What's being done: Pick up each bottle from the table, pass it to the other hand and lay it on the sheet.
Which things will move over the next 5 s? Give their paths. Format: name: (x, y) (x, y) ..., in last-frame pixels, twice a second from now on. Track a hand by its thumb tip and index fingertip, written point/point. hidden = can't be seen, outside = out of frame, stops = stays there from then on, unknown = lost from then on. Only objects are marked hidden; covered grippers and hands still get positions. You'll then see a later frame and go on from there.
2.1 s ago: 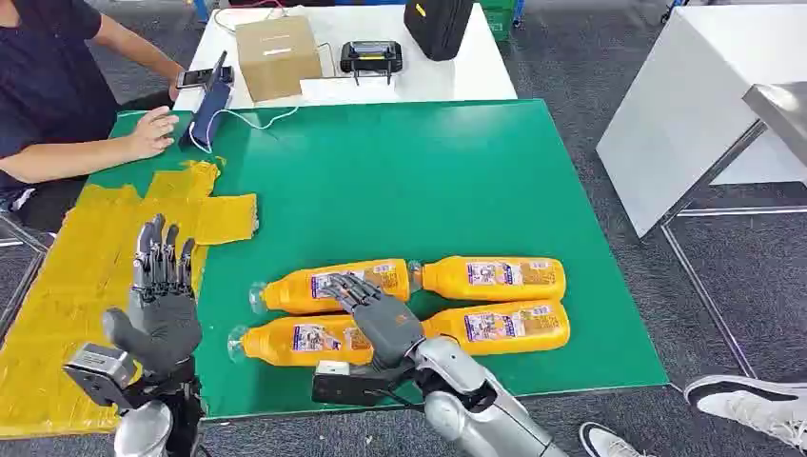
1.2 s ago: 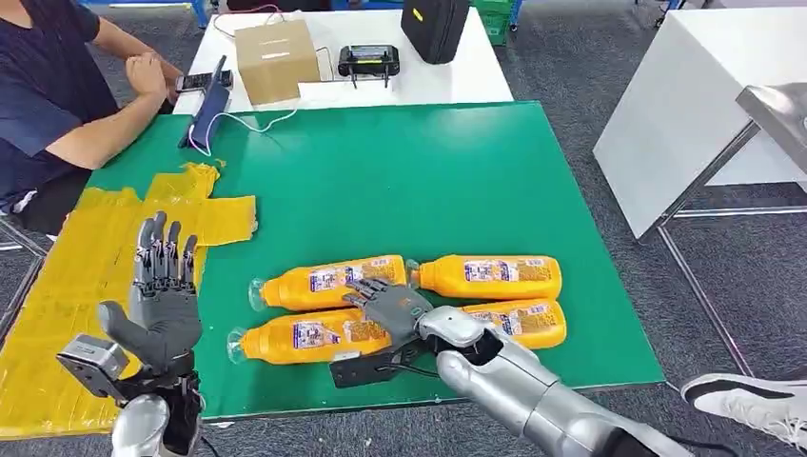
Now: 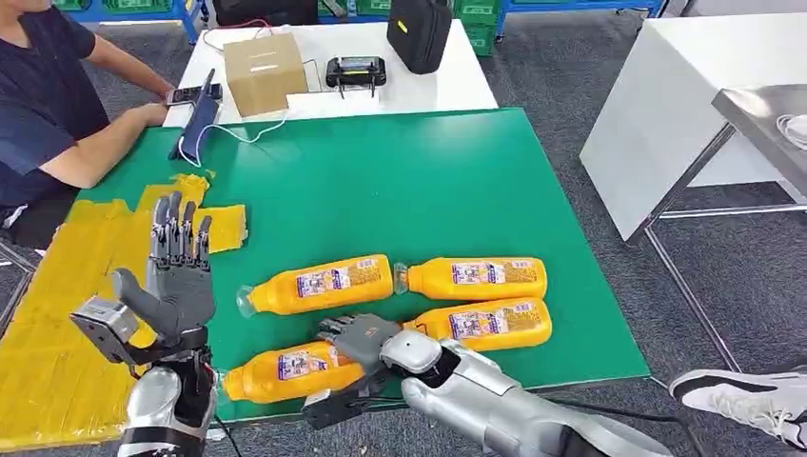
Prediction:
orange detergent bottle: (293, 372) (292, 370) (290, 338) (293, 308) (302, 291) (301, 281) (260, 296) (245, 319) (248, 315) (214, 271) (174, 234)
left robot hand: (120, 271)/(160, 199) (119, 262)/(157, 190) (47, 304)/(63, 249) (55, 334)/(54, 280) (146, 335)/(139, 263) (222, 335)/(207, 250) (237, 334)/(211, 249) (265, 340)/(229, 256) (274, 336)/(241, 271) (246, 288)/(207, 230) (213, 243)/(175, 194)
right robot hand: (322, 393)/(318, 333) (313, 391)/(318, 337) (316, 387)/(324, 317) (322, 378)/(333, 297) (325, 367)/(343, 282) (323, 360)/(344, 274) (302, 371)/(313, 292) (288, 396)/(297, 318) (293, 389)/(304, 314) (311, 350)/(312, 267) (330, 303)/(319, 215)
human hand on the left: (159, 106)/(168, 109) (161, 93)/(172, 100) (168, 77)/(180, 84) (172, 71)/(186, 79) (176, 72)/(190, 81) stops

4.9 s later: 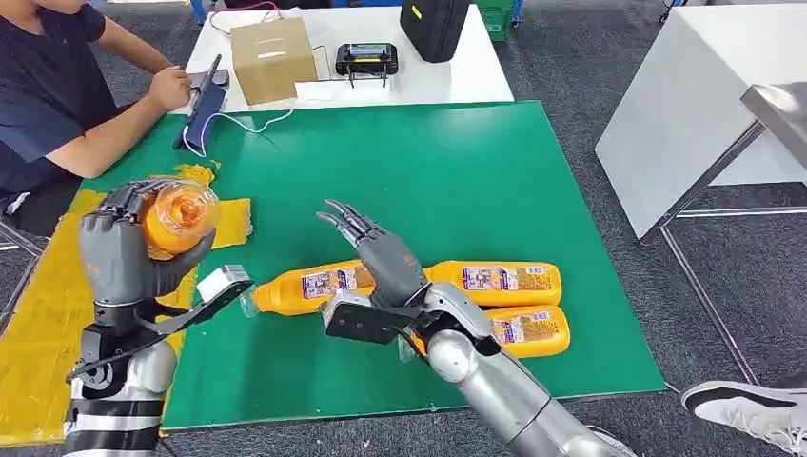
orange detergent bottle: (174, 223) (174, 262) (153, 289) (153, 293) (151, 297) (134, 301) (19, 326) hidden (159, 136) stops
orange detergent bottle: (320, 287) (320, 287) (320, 287) (321, 287) (322, 292) (320, 285) (314, 228) (300, 207) (230, 245) (204, 272) (198, 285)
left robot hand: (212, 234)/(164, 183) (216, 270)/(206, 223) (203, 292)/(215, 244) (207, 287)/(223, 232) (211, 258)/(239, 217) (115, 199)/(164, 172) (73, 236)/(131, 177) (103, 250)/(139, 188) (184, 278)/(182, 199) (222, 311)/(209, 215) (229, 326)/(213, 241)
right robot hand: (330, 309)/(318, 215) (330, 286)/(321, 217) (342, 299)/(328, 229) (374, 323)/(351, 258) (381, 329)/(361, 269) (372, 325)/(364, 271) (348, 290)/(360, 229) (337, 290)/(352, 213) (295, 322)/(296, 242) (277, 340)/(269, 262) (270, 346)/(259, 272)
human hand on the left: (179, 71)/(192, 80) (180, 72)/(194, 81) (179, 72)/(193, 81) (153, 69)/(165, 78) (85, 155)/(100, 171) (124, 278)/(113, 307) outside outside (154, 154)/(178, 173) (154, 77)/(169, 90) (171, 59)/(184, 71)

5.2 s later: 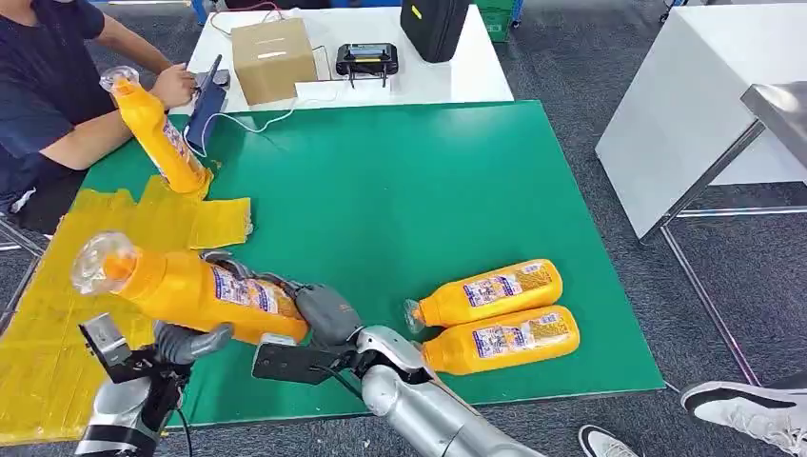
orange detergent bottle: (195, 290) (186, 250) (151, 271) (139, 320) (129, 324) (133, 319) (136, 312) (135, 307) (134, 305) (99, 302) hidden
left robot hand: (230, 329)/(212, 255) (209, 280)/(176, 227) (178, 297)/(167, 237) (164, 346)/(162, 288) (148, 350)/(146, 282) (152, 327)/(143, 267) (152, 310)/(143, 263) (134, 312)/(130, 265) (109, 319)/(109, 270) (90, 325)/(92, 274) (89, 322)/(93, 272)
right robot hand: (267, 347)/(255, 275) (314, 340)/(312, 244) (366, 335)/(370, 231) (443, 348)/(443, 251) (467, 347)/(467, 257) (485, 347)/(470, 271) (491, 354)/(473, 284) (496, 371)/(475, 299) (498, 390)/(475, 313) (506, 403)/(483, 323) (541, 391)/(525, 314)
human hand on the left: (182, 66)/(197, 78) (180, 63)/(194, 74) (181, 66)/(194, 77) (181, 65)/(197, 76) (143, 86)/(158, 98) (57, 218)/(75, 232) (69, 273)/(64, 305) (87, 276)/(62, 322) (82, 277)/(51, 324) (78, 278)/(43, 326) outside

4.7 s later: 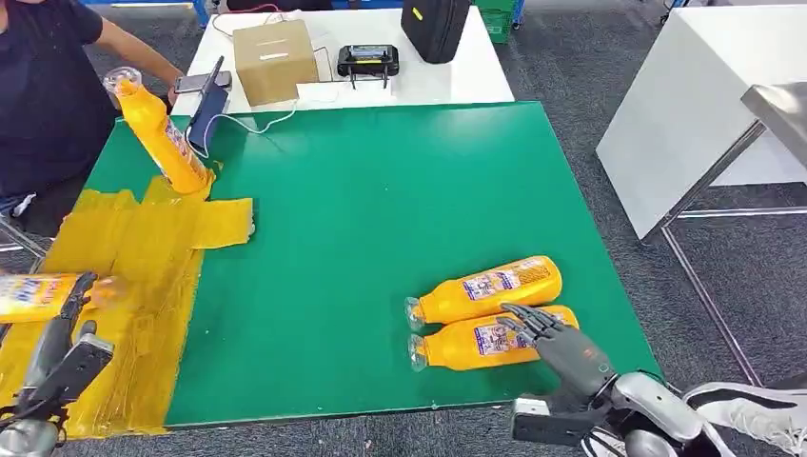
orange detergent bottle: (32, 297) hidden (61, 140) (88, 139) (116, 139) stops
orange detergent bottle: (497, 340) (497, 340) (497, 340) (485, 336) (474, 333) (469, 352) (468, 351) (482, 360) (469, 318) (456, 276) (421, 235)
left robot hand: (91, 324)/(93, 275) (88, 321)/(93, 270) (98, 308)/(103, 256) (111, 300)/(117, 249) (124, 293)/(131, 242) (124, 303)/(131, 254) (121, 308)/(130, 259) (127, 295)/(136, 247) (119, 280)/(140, 228) (111, 266)/(143, 210) (156, 258)/(188, 199)
right robot hand: (520, 399)/(498, 319) (555, 385)/(542, 311) (564, 388)/(547, 318) (543, 379)/(533, 309) (523, 371)/(520, 300) (502, 383)/(490, 307) (497, 389)/(482, 312) (520, 394)/(498, 333) (486, 367)/(492, 313) (452, 341)/(487, 292) (416, 306)/(456, 259)
human hand on the left: outside outside (63, 162)/(97, 188) (98, 107)/(120, 126) (134, 53)/(144, 64) (178, 63)/(192, 80) (187, 69)/(202, 81) (180, 67)/(194, 82) stops

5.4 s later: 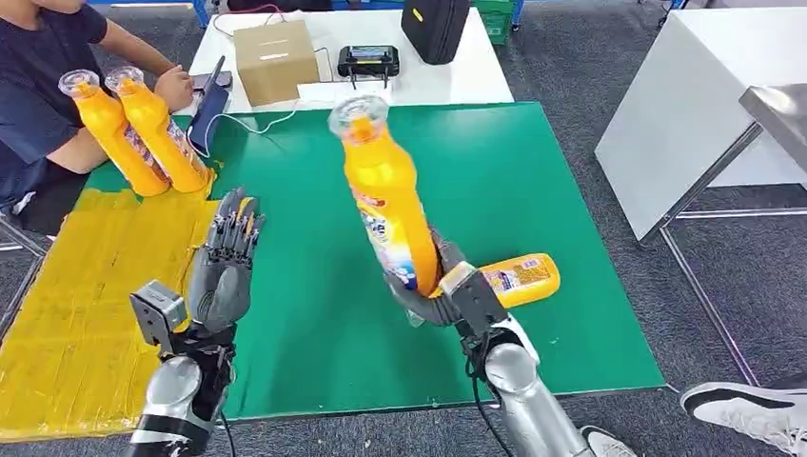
orange detergent bottle: (388, 202) (328, 232) (267, 261) (277, 265) (286, 268) (295, 271) (243, 292) (194, 310) (158, 313) (156, 314) (160, 320)
left robot hand: (202, 252)/(232, 192) (248, 272)/(247, 194) (295, 292)/(262, 196) (303, 295)/(269, 211) (312, 298)/(276, 226) (320, 300)/(282, 241) (270, 317)/(254, 263) (223, 332)/(225, 281) (194, 337)/(199, 279) (196, 332)/(203, 265) (225, 294)/(214, 238)
right robot hand: (387, 276)/(426, 230) (347, 306)/(368, 248) (306, 336)/(310, 266) (330, 340)/(332, 266) (353, 345)/(355, 266) (376, 350)/(377, 266) (439, 358)/(437, 273) (494, 360)/(490, 275) (511, 338)/(506, 254) (509, 336)/(502, 253) (499, 320)/(494, 244)
human hand on the left: (180, 67)/(193, 81) (182, 68)/(195, 81) (184, 68)/(198, 82) (184, 68)/(198, 82) (183, 68)/(198, 82) (183, 68)/(198, 82) (183, 68)/(199, 81) (180, 67)/(195, 79) (136, 64)/(150, 75) (49, 161)/(63, 180) (82, 250)/(59, 266)

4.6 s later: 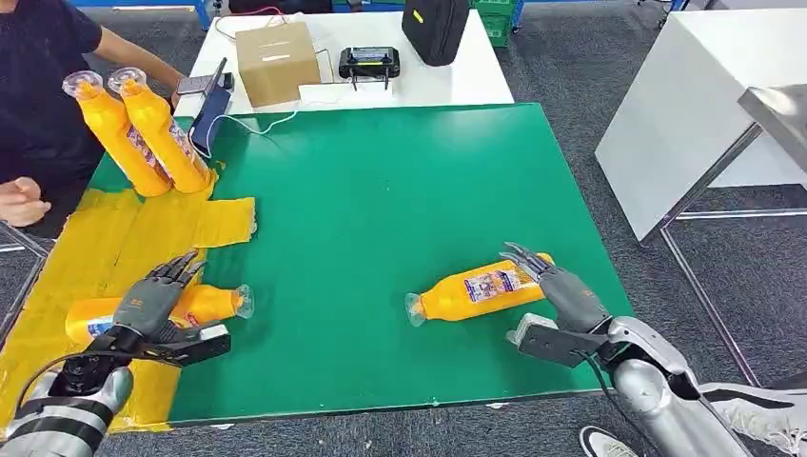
orange detergent bottle: (156, 314) (161, 322) (142, 344) (50, 302) (34, 204) (69, 145) (76, 142) (82, 139) stops
orange detergent bottle: (485, 288) (485, 288) (486, 288) (493, 289) (510, 294) (501, 285) (427, 230) (363, 190) (309, 207) (256, 225) (237, 244)
left robot hand: (197, 331)/(204, 263) (232, 285)/(217, 232) (223, 261)/(204, 203) (194, 232)/(186, 170) (200, 219)/(194, 156) (200, 215)/(205, 156) (189, 226)/(225, 176) (219, 249)/(260, 179) (256, 263)/(265, 183) (293, 278)/(271, 187) (280, 283)/(265, 205)
right robot hand: (508, 336)/(501, 254) (497, 316)/(492, 241) (490, 323)/(483, 252) (499, 321)/(492, 259) (521, 322)/(521, 268) (516, 315)/(520, 263) (448, 282)/(458, 226) (379, 258)/(404, 199) (333, 279)/(356, 216) (288, 299)/(308, 232) (275, 321)/(290, 249)
human hand on the left: (35, 184)/(49, 206) (93, 266)/(62, 282) (107, 311)/(81, 343) (21, 279)/(22, 301) (38, 211)/(67, 227) (97, 178)/(118, 194) (93, 171)/(99, 187) (62, 134)/(71, 149) (123, 101)/(136, 114) (183, 68)/(202, 78) (187, 69)/(206, 81)

